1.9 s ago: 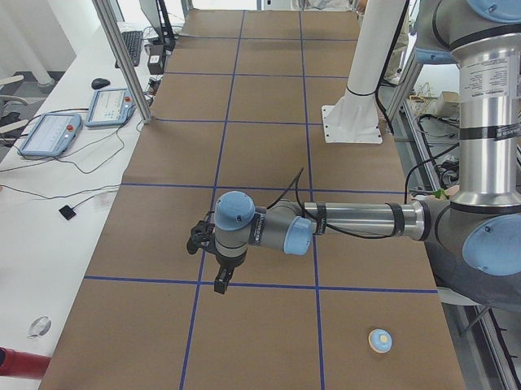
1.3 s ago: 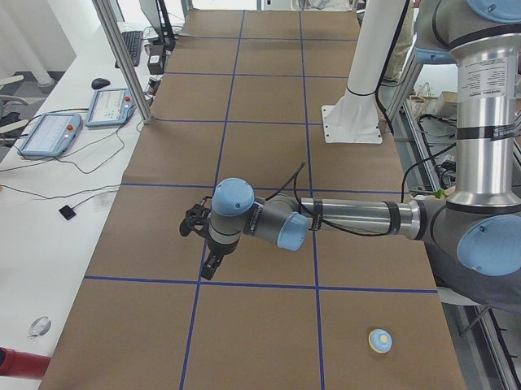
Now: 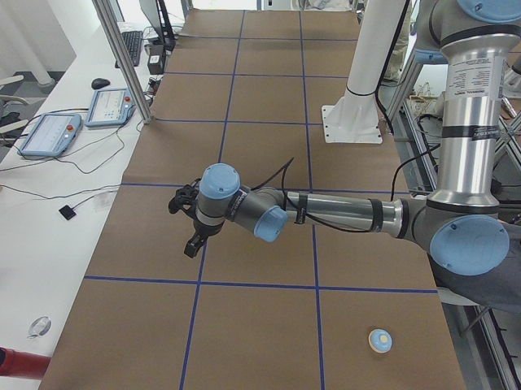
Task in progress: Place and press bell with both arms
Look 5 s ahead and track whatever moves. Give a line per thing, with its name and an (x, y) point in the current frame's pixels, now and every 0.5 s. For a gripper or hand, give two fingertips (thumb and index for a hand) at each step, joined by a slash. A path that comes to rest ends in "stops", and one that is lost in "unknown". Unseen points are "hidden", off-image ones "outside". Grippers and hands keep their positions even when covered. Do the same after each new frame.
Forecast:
robot's left gripper: (193, 253)/(211, 232) (208, 254)/(219, 233) (237, 280)/(244, 256) (282, 307)/(286, 280) (326, 330)/(327, 301) (347, 344)/(347, 314) (355, 347)/(357, 317) (361, 349)/(363, 319) (368, 350)/(370, 320) stops

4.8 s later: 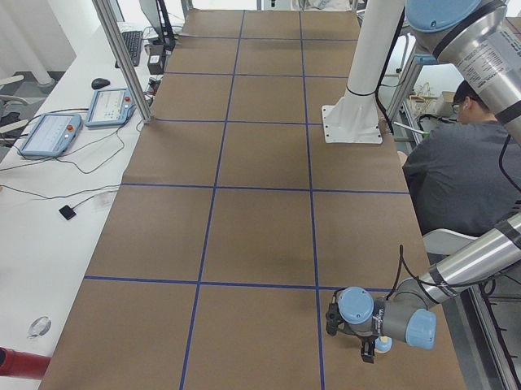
small blue bell: (380, 340) (380, 340) (380, 340) (380, 340) (380, 340) (380, 340) (380, 341) (381, 341) (382, 342) (380, 340) (372, 333)
robot's left gripper: (371, 354)/(373, 323) (371, 353)/(373, 323) (369, 350)/(371, 320) (372, 352)/(373, 322) (376, 356)/(377, 326) (377, 357)/(378, 328) (378, 357)/(379, 329) (378, 356)/(379, 330) (379, 353)/(380, 332) (381, 353)/(382, 332) (376, 347)/(379, 326)

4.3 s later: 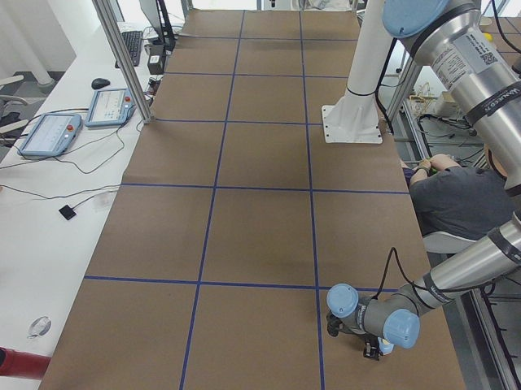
small blue bell: (383, 343) (375, 336) (367, 329) (349, 318) (308, 298) (268, 278) (235, 243) (208, 199) (215, 170) (234, 147) (253, 124)
robot's left gripper: (380, 353)/(381, 332) (380, 351)/(382, 330) (369, 339)/(371, 319) (347, 330)/(349, 309) (306, 316)/(310, 297) (263, 291)/(268, 273) (222, 253)/(229, 238) (196, 208)/(203, 194) (211, 166)/(216, 154) (236, 133)/(238, 124) (253, 125)/(254, 117)

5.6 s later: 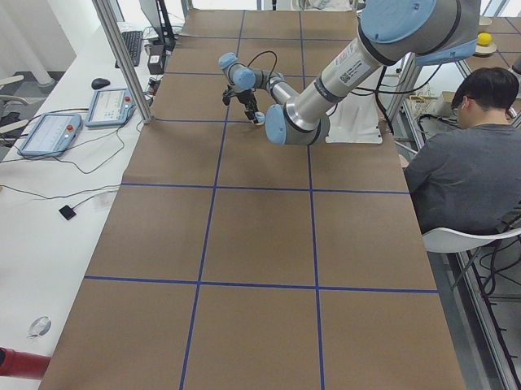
hand on the right: outside outside (421, 162)/(417, 158) (424, 162)/(419, 159) (427, 163)/(422, 159) (430, 164)/(425, 159) outside outside outside outside (431, 163)/(426, 158)
robot's left gripper: (257, 124)/(258, 115) (256, 124)/(258, 115) (256, 123)/(257, 115) (255, 123)/(257, 112) (251, 116)/(253, 103) (234, 116)/(237, 101) (224, 151)/(231, 135) (222, 198)/(234, 181) (223, 257)/(239, 235) (231, 296)/(243, 267) (235, 303)/(244, 273)
robot's right gripper: (275, 9)/(274, 3) (275, 9)/(274, 3) (275, 9)/(274, 3) (275, 9)/(274, 3) (273, 8)/(272, 2) (263, 5)/outside (258, 8)/(253, 2) (253, 19)/(248, 15) (249, 43)/(246, 39) (253, 66)/(252, 59) (262, 93)/(261, 82)

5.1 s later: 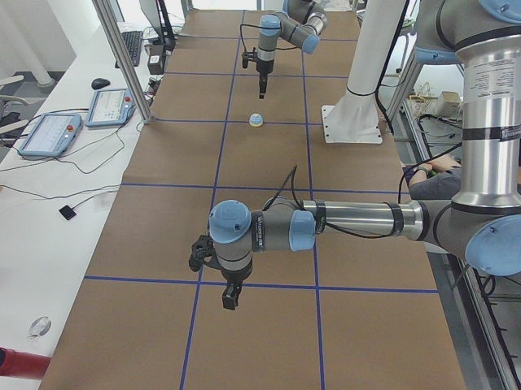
robot's right gripper: (262, 99)/(262, 88) (258, 115)/(258, 107) (257, 114)/(257, 114) (257, 114)/(257, 114) (257, 115)/(257, 115) (257, 116)/(257, 116) (257, 116)/(257, 116) (254, 112)/(254, 112) (245, 101)/(244, 93) (240, 71)/(236, 61) (245, 35)/(240, 27)

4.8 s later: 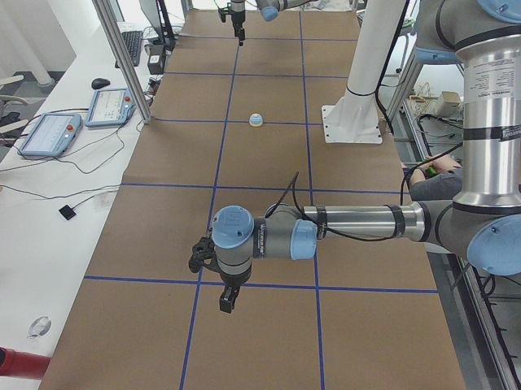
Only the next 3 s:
robot's right gripper: (242, 46)/(237, 38) (256, 17)/(251, 9) (270, 7)/outside stops

